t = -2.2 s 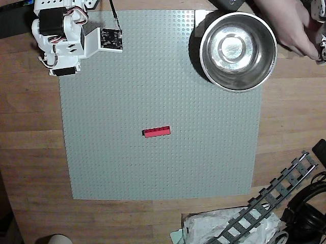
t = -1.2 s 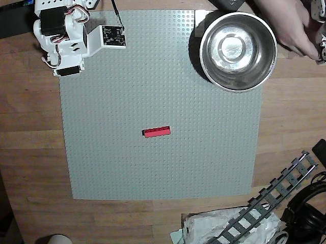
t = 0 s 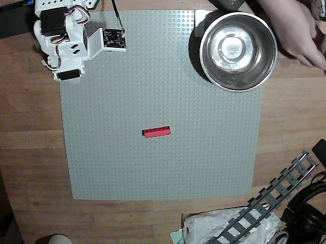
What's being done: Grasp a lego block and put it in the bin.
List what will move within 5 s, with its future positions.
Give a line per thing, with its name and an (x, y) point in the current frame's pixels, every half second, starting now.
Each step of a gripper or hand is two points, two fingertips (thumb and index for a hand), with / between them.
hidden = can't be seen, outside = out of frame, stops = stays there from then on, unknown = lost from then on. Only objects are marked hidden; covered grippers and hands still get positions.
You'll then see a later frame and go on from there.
white robot gripper: (77, 83)/(76, 80) (74, 106)/(74, 103) (90, 141)/(90, 127) (135, 154)/(128, 136) (154, 160)/(148, 136) (155, 153)/(151, 131) (157, 147)/(153, 126) (157, 143)/(154, 127) (156, 139)/(155, 128) (157, 138)/(155, 129) (157, 141)/(155, 133)
human hand: (321, 39)/(325, 68) (325, 51)/(325, 81) outside outside outside outside outside outside outside outside outside

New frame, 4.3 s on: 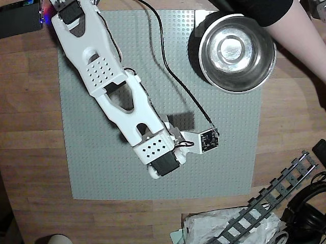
white robot gripper: (156, 136)/(155, 128) (157, 140)/(155, 132) (157, 143)/(156, 135) (192, 109)/(188, 101) (219, 77)/(214, 70) (229, 73)/(223, 66) (231, 71)/(225, 64) (236, 70)/(224, 57) (199, 109)/(190, 92) (151, 158)/(148, 138) (104, 179)/(105, 160)

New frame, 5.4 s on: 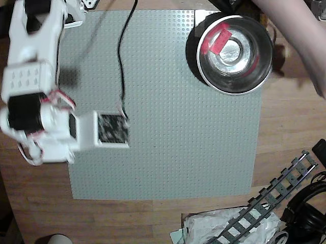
white robot gripper: (65, 161)/(68, 150) (65, 115)/(66, 109) (67, 89)/(68, 85) (71, 79)/(71, 76) (74, 76)/(73, 73) stops
human hand: outside (325, 41)/(325, 67) (320, 35)/(325, 63) (312, 30)/(320, 58) (309, 28)/(317, 56) (308, 26)/(315, 53) (273, 3)/(269, 15) outside outside outside outside

